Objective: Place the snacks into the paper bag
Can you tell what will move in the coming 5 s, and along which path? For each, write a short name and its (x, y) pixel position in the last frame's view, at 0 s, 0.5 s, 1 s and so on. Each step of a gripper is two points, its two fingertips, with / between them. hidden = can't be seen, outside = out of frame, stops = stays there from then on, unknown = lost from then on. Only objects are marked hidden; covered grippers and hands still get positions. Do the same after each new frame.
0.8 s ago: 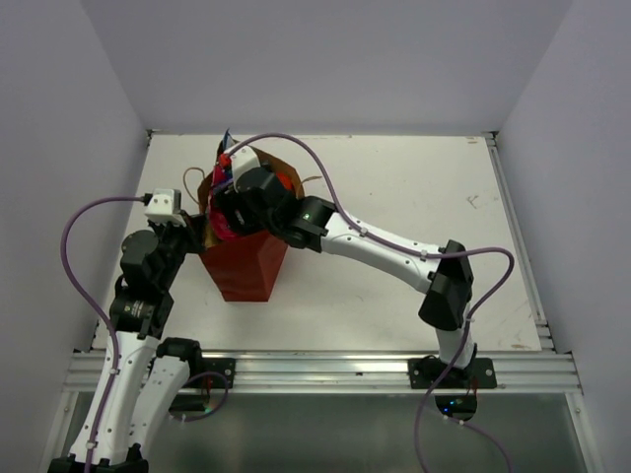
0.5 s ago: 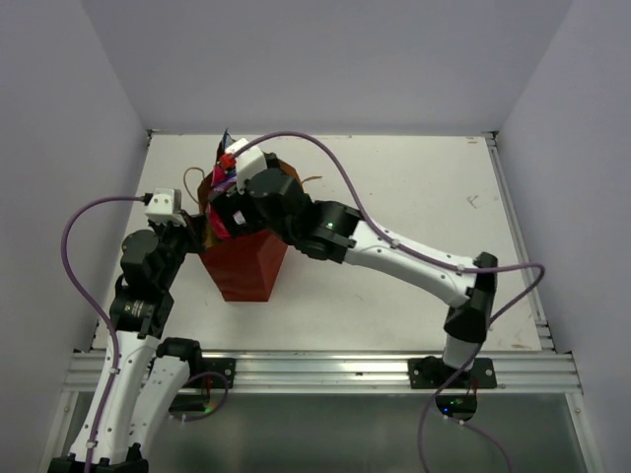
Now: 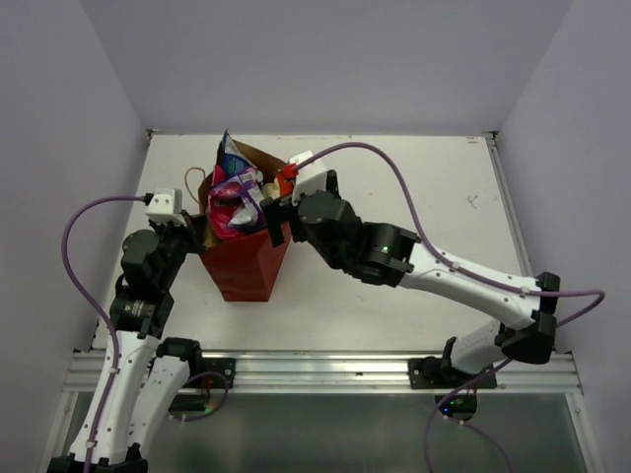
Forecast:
red paper bag: (248, 223) (248, 223) (248, 223) (257, 227) (288, 239) (349, 260) (346, 252) stops
purple snack packet: (242, 195) (242, 195) (242, 195) (247, 202) (264, 223) (328, 291) (307, 277) (301, 274) stops
blue and white snack packet: (233, 161) (233, 161) (233, 161) (235, 169) (248, 196) (298, 271) (292, 246) (287, 242) stops
pink snack packet: (227, 210) (227, 210) (227, 210) (231, 218) (243, 240) (316, 303) (301, 285) stops
orange and cream snack packet: (278, 198) (278, 198) (278, 198) (282, 201) (297, 204) (330, 232) (325, 224) stops
robot's left gripper: (204, 215)/(204, 215) (204, 215)/(204, 215) (203, 215)/(203, 215) (212, 215)/(212, 215) (229, 193)/(229, 193) (237, 181)/(237, 181) (277, 251)/(279, 251) (244, 263)/(267, 257) (254, 279)/(275, 274) (254, 291)/(269, 286) (261, 294)/(266, 293)
robot's right gripper: (270, 213)/(309, 194) (288, 205)/(323, 196) (291, 206)/(303, 203) (299, 202)/(300, 202) (320, 196)/(321, 195) (350, 200)/(351, 200) stops

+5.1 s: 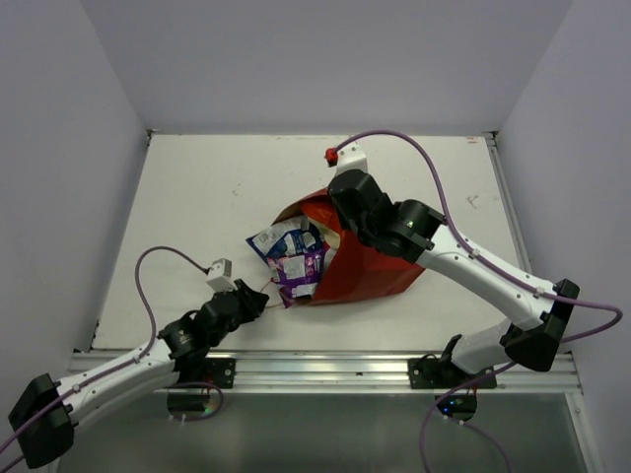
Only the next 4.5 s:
red paper bag: (343, 249) (343, 249) (343, 249) (341, 248) (329, 244) (309, 239) (317, 239) (321, 241) stops
purple snack packet: (297, 275) (297, 275) (295, 277) (290, 280) (300, 256) (299, 229) (310, 225) (324, 228) stops
blue and white snack packet: (285, 243) (285, 243) (284, 244) (281, 241) (275, 216) (275, 181) (295, 180) (308, 186) stops
pink snack packet: (299, 282) (299, 282) (301, 279) (313, 270) (316, 267) (288, 250) (294, 239) (297, 234) stops
orange and cream snack packet: (322, 223) (322, 223) (322, 223) (323, 221) (327, 213) (326, 212) (340, 214) (353, 218) stops
robot's left gripper: (261, 296)/(266, 295) (249, 293)/(268, 289) (255, 296)/(266, 294) (263, 289)/(263, 289) (275, 231)/(275, 231) (283, 196)/(283, 196) (284, 185)/(284, 185) (271, 162)/(296, 168) (191, 159)/(222, 160) (135, 210)/(166, 196)
robot's right gripper: (347, 201)/(347, 201) (347, 201)/(347, 201) (346, 202)/(347, 201) (345, 202)/(346, 202) (345, 200)/(346, 199) (355, 214)/(355, 214) (366, 219)/(367, 219) (348, 212)/(386, 202) (390, 192)/(437, 188) (437, 198)/(487, 203)

